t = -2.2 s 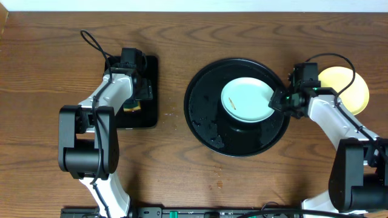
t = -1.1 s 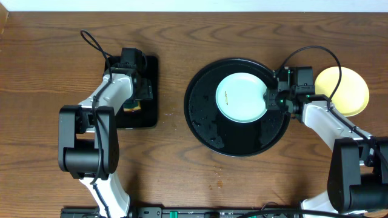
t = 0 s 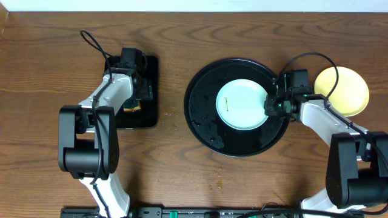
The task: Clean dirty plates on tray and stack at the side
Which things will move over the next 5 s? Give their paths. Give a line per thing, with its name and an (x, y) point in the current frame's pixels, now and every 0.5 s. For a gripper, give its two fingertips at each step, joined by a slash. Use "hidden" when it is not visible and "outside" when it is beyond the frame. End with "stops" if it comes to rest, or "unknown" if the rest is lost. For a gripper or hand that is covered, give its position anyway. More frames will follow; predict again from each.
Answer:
green and yellow sponge: (132, 99) (132, 99) (132, 99) (132, 99) (133, 99) (133, 97) (135, 97) (134, 98) (145, 88) (156, 79) (212, 88)
robot's left gripper: (120, 95)/(143, 93) (120, 95)/(143, 93) (120, 95)/(143, 93) (122, 102)/(142, 101) (122, 98)/(142, 95) (125, 92)/(140, 90) (131, 93)/(134, 92) (130, 92)/(132, 92) (132, 77)/(133, 77) (159, 71)/(160, 71) (221, 73)/(223, 74)
robot's right gripper: (266, 106)/(271, 107) (264, 106)/(267, 107) (263, 100)/(269, 101) (262, 100)/(271, 101) (262, 100)/(271, 102) (262, 100)/(271, 102) (265, 101)/(269, 102) (266, 101)/(266, 101) stops

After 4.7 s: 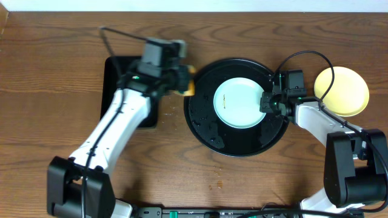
light green plate: (239, 103) (239, 103) (239, 103) (239, 103) (239, 103) (239, 103) (239, 103) (239, 103) (238, 100) (243, 84) (240, 75)
green and yellow sponge: (186, 81) (230, 93) (228, 99) (229, 101) (239, 110) (221, 75) (139, 81) (134, 90) (132, 93) stops
robot's left gripper: (189, 73)/(190, 73) (230, 83)/(231, 84) (225, 92)/(226, 92) (227, 94)/(228, 94) (242, 104)/(243, 104) (217, 67)/(219, 67) (135, 75)/(136, 75) (117, 90)/(138, 84) stops
robot's right gripper: (265, 101)/(265, 101) (265, 101)/(265, 101) (265, 101)/(265, 101) (265, 101)/(265, 101) (265, 101)/(265, 101) (264, 101)/(265, 101) (263, 101)/(266, 101) (262, 101)/(268, 101) (260, 101)/(260, 101) (266, 68)/(266, 68) (250, 64)/(250, 64)

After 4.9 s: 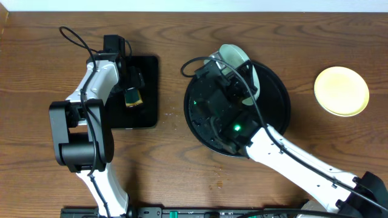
light green plate: (240, 74) (242, 76) (243, 78) (270, 82) (303, 86) (336, 90) (343, 91) stops
robot's right gripper: (249, 63)/(249, 63) (253, 63)/(253, 63) (253, 66)/(253, 66) (302, 67)/(302, 67) (385, 87)/(385, 87) (380, 82)/outside (339, 77)/(356, 84) (271, 77)/(297, 71) (266, 78)/(292, 71) (282, 72)/(316, 61) (342, 129)/outside

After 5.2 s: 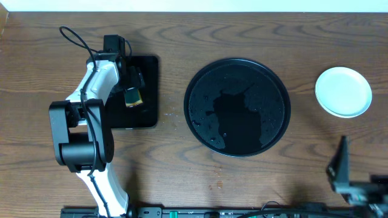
robot's left gripper: (116, 90)/(138, 84) (116, 90)/(138, 84) (116, 90)/(138, 84) (116, 90)/(138, 84) (116, 90)/(138, 84) (115, 88)/(137, 81) (75, 54)/(108, 44) (49, 129)/(88, 121) (76, 121)/(107, 116) (92, 117)/(118, 113) (105, 127)/(129, 121)
robot's right gripper: (343, 131)/outside (306, 115)/(349, 115) (294, 118)/(329, 118) (288, 123)/(321, 124) stops

